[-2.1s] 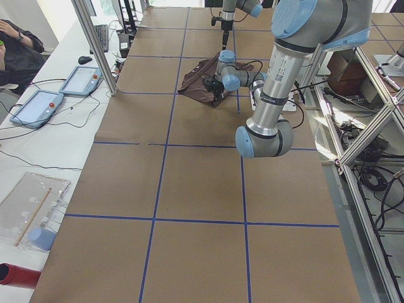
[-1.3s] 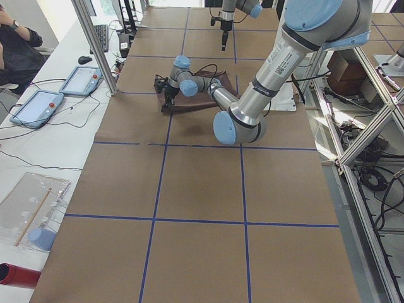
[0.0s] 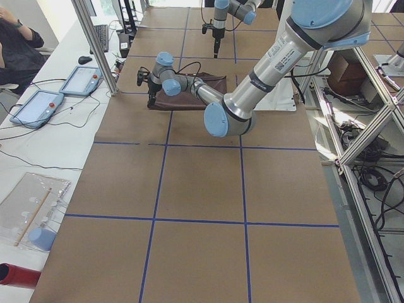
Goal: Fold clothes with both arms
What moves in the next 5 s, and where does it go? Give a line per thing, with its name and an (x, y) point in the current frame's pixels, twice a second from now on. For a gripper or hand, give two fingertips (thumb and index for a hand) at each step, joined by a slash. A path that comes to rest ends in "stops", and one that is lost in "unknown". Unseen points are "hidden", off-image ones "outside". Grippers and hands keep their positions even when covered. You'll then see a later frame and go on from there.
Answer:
human hand: (3, 13)/(0, 11) (4, 16)/(1, 15) (5, 20)/(1, 20) (4, 22)/(1, 23) (4, 23)/(1, 25) (3, 24)/(0, 27) stops
robot's left gripper: (149, 106)/(150, 95) (164, 101)/(164, 90) (168, 100)/(169, 88) (168, 100)/(169, 88) (169, 100)/(170, 88) (169, 100)/(170, 89) (169, 100)/(170, 89) (170, 100)/(171, 88) (170, 99)/(171, 87) (172, 99)/(173, 87) (192, 105)/(190, 93)
robot's right gripper: (216, 58)/(217, 52) (219, 71)/(218, 63) (222, 77)/(219, 68) (222, 79)/(219, 70) (222, 79)/(219, 70) (222, 79)/(219, 70) (222, 80)/(220, 71) (221, 79)/(218, 69) (219, 75)/(217, 66) (215, 67)/(213, 58) (212, 64)/(210, 56)

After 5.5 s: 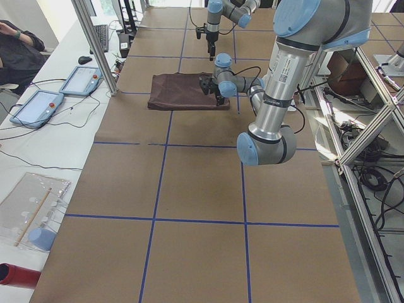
robot's left gripper: (223, 106)/(216, 95) (232, 109)/(225, 99) (231, 110)/(225, 102) (230, 109)/(226, 104) (228, 105)/(227, 104) (227, 104)/(226, 103) (226, 103)/(226, 103) stops
robot's right gripper: (211, 61)/(210, 53) (210, 59)/(209, 52) (210, 59)/(208, 52) (210, 58)/(208, 51) (210, 59)/(209, 52) (216, 66)/(220, 60) (218, 75)/(224, 69) (218, 79)/(224, 72) (218, 80)/(225, 73) (219, 80)/(225, 74) (221, 79)/(222, 78)

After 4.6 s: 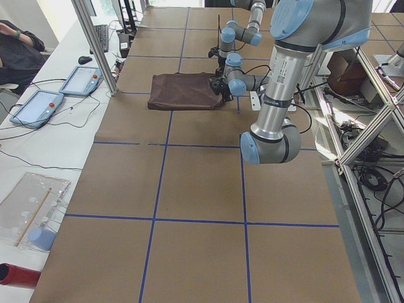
robot's left gripper: (224, 102)/(223, 102) (223, 102)/(223, 102) (223, 102)/(223, 102) (223, 102)/(222, 102) (222, 102)/(222, 101) (223, 101)/(222, 101) (222, 101)/(222, 101) (223, 101)/(222, 101) (223, 101)/(222, 101) (223, 101)/(222, 100) (229, 95)/(228, 95)

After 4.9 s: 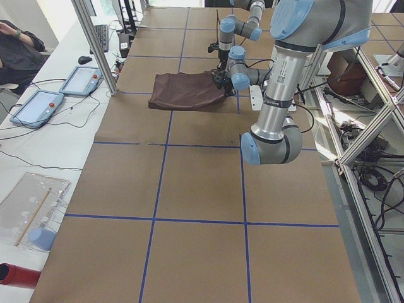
dark brown shirt: (189, 91) (193, 92) (197, 92) (197, 93) (193, 94) stops
robot's left gripper: (226, 96)/(226, 96) (244, 90)/(244, 90) (238, 87)/(238, 86) (210, 88)/(210, 88) (195, 93)/(195, 93) (171, 103)/(170, 99) (149, 113)/(148, 101) (137, 121)/(140, 108) (133, 160)/(143, 145) (141, 196)/(155, 180) (159, 212)/(170, 193)
robot's right gripper: (222, 76)/(223, 76) (232, 68)/(232, 68) (222, 68)/(222, 67) (198, 68)/(199, 68) (188, 73)/(189, 73) (172, 75)/(174, 74) (159, 69)/(166, 63) (157, 46)/(163, 40) (171, 16)/(173, 11) (195, 8)/(196, 4) (198, 6)/(199, 2)

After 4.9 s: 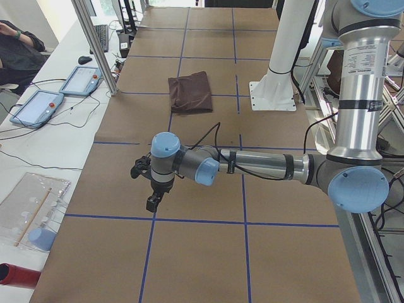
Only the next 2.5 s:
robot's left gripper: (156, 211)/(168, 193) (165, 216)/(176, 197) (164, 216)/(176, 196) (166, 214)/(176, 194) stops

